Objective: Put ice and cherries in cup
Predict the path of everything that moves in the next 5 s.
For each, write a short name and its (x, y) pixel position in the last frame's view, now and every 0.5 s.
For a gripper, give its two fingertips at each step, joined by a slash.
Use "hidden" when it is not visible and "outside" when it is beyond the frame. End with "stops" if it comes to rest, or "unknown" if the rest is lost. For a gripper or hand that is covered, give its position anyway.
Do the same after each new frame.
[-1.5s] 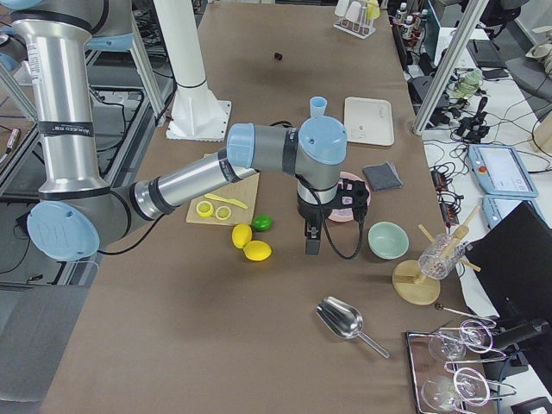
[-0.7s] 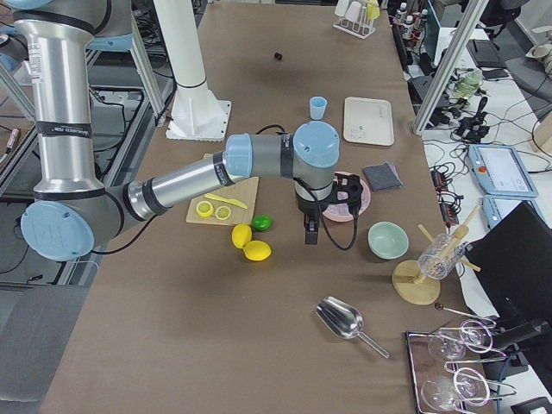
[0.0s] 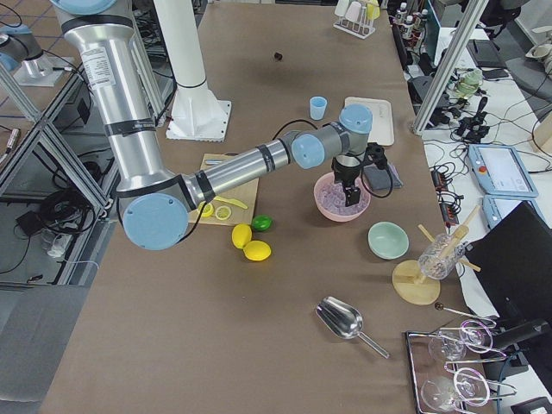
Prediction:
clear ice cube: (344, 198) (344, 198) (344, 198) (344, 198) (348, 172) (353, 144) (341, 114) (327, 93) (323, 92) (319, 96) hidden
robot's right gripper: (338, 183)/(348, 204) (348, 179)/(359, 196) (343, 188)/(352, 202) (341, 190)/(348, 199) (352, 176)/(356, 182) (357, 143)/(359, 149) (340, 107)/(341, 113) (327, 84)/(327, 89) (324, 87)/(324, 91) (318, 83)/(318, 95) (328, 110)/(330, 123)

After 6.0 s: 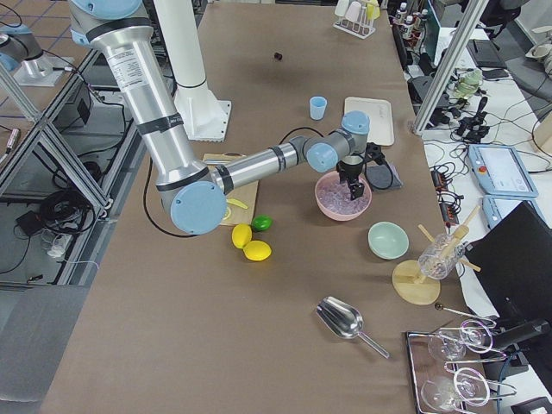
robot's right gripper: (343, 184)/(353, 199) (335, 188)/(344, 202) (333, 194)/(338, 202) (341, 183)/(342, 185) (342, 172)/(344, 174) (338, 183)/(347, 193) (335, 184)/(344, 194) (335, 189)/(344, 198) (341, 192)/(346, 197) (346, 181)/(350, 186) (341, 128)/(343, 133)

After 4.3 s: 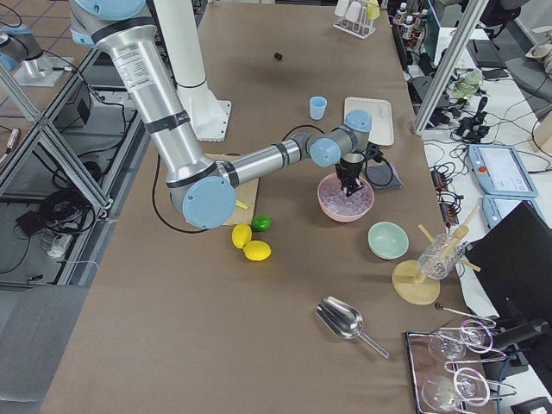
robot's right gripper: (344, 190)/(348, 195) (347, 148)/(350, 153) (329, 102)/(330, 106) (314, 92)/(314, 96) (314, 93)/(315, 99) (321, 97)/(325, 110) (338, 138)/(348, 151) (346, 177)/(360, 190) (346, 194)/(359, 208) (348, 196)/(362, 209) (349, 200)/(362, 211)

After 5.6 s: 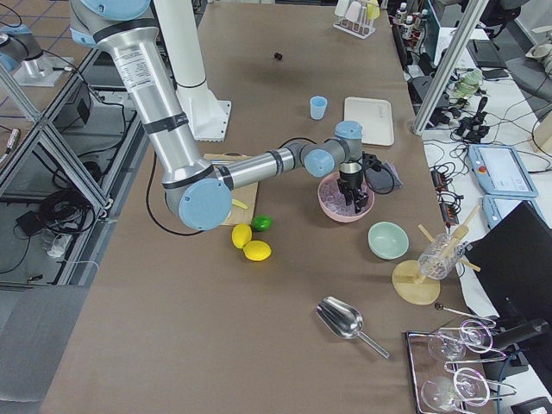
robot's right gripper: (349, 205)/(357, 212) (350, 205)/(352, 207) (346, 194)/(348, 195) (334, 189)/(343, 202) (334, 188)/(345, 204) (334, 193)/(347, 208) (330, 200)/(341, 213) (329, 206)/(337, 215) (329, 202)/(335, 209) (328, 195)/(335, 202) (325, 192)/(335, 203)

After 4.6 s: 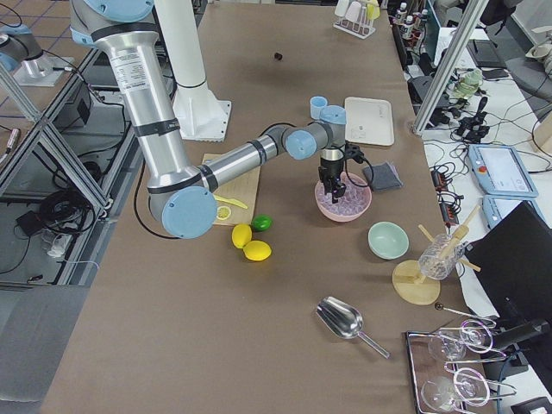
robot's right gripper: (328, 195)/(335, 203) (325, 192)/(335, 203) (326, 198)/(335, 206) (328, 201)/(336, 208) (330, 202)/(335, 207) (331, 204)/(337, 209) (335, 200)/(339, 204) (342, 157)/(345, 161) (329, 109)/(330, 112) (325, 96)/(326, 100) (319, 96)/(319, 100)

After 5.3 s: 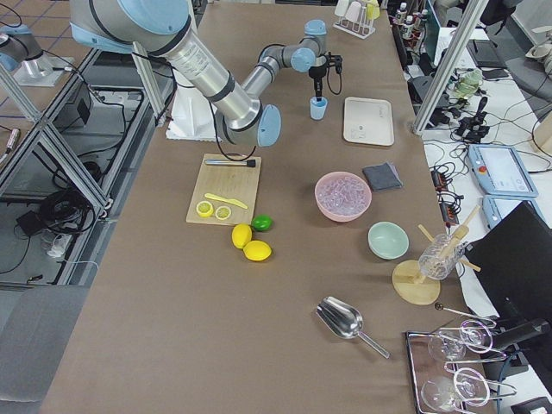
robot's left gripper: outside outside outside outside/(307, 3) (299, 9)/(296, 14) (297, 17)/(295, 22) (299, 25)/(297, 32) (293, 39)/(292, 47) (288, 48)/(286, 56) (285, 53)/(283, 59) (284, 55)/(282, 60)
robot's right gripper: (319, 96)/(319, 101) (326, 94)/(328, 107) (337, 126)/(342, 143) (315, 158)/(324, 179) (300, 191)/(308, 217) (288, 257)/(296, 288) (279, 286)/(282, 320) stops

